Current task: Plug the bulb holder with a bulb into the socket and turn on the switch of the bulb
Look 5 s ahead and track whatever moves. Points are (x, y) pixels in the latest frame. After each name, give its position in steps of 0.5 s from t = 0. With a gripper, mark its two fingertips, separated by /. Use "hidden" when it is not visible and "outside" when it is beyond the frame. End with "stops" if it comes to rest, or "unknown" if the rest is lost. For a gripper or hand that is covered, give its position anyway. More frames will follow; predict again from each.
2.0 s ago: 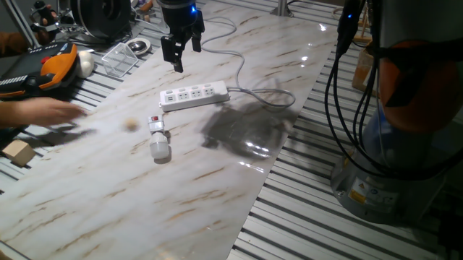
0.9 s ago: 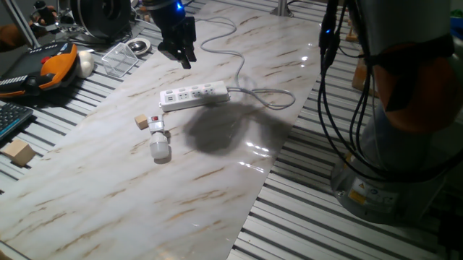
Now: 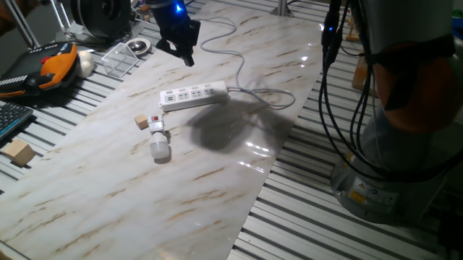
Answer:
gripper: (190, 63)/(190, 63) (188, 64)/(189, 64) (159, 82)/(172, 78) (151, 105)/(169, 101) (148, 112)/(166, 111) (144, 114)/(169, 114) (145, 119)/(170, 120) (145, 119)/(170, 120) (145, 119)/(170, 119) (140, 122)/(165, 122) (136, 123)/(168, 122)

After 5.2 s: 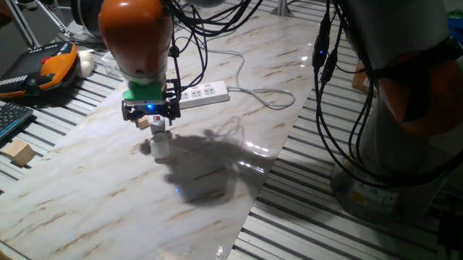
white bulb holder with bulb: (159, 136) (159, 137) (158, 137) (161, 128) (165, 110) (172, 96) (182, 93) (182, 94) stops
gripper: (137, 123)/(169, 122) (142, 123)/(165, 122) (147, 123)/(163, 122) (150, 119)/(165, 116) (154, 102)/(168, 99) (163, 88)/(177, 85) (172, 83)/(186, 81) (172, 85)/(186, 83) (173, 85)/(186, 84) (173, 88)/(187, 86) (172, 90)/(185, 88)

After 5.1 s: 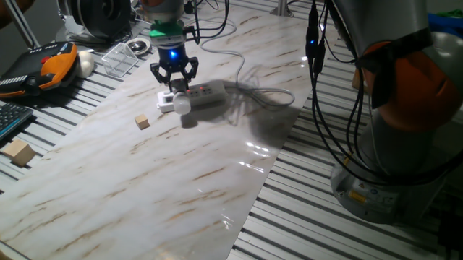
gripper: (172, 90)/(185, 88) (168, 90)/(183, 87) (165, 85)/(187, 80) (166, 82)/(188, 76) (159, 83)/(180, 77) (161, 86)/(170, 82) (160, 84)/(175, 77) (172, 77)/(186, 71) (173, 77)/(188, 71) (174, 78)/(189, 72) (176, 79)/(191, 74)

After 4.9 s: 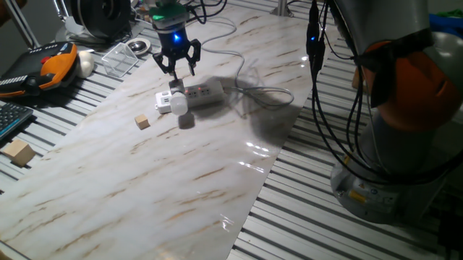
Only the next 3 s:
gripper: (176, 79)/(191, 74) (177, 79)/(192, 74) (178, 80)/(192, 75) (175, 78)/(189, 73) (165, 81)/(178, 75) (167, 86)/(170, 85) (168, 87)/(168, 87)

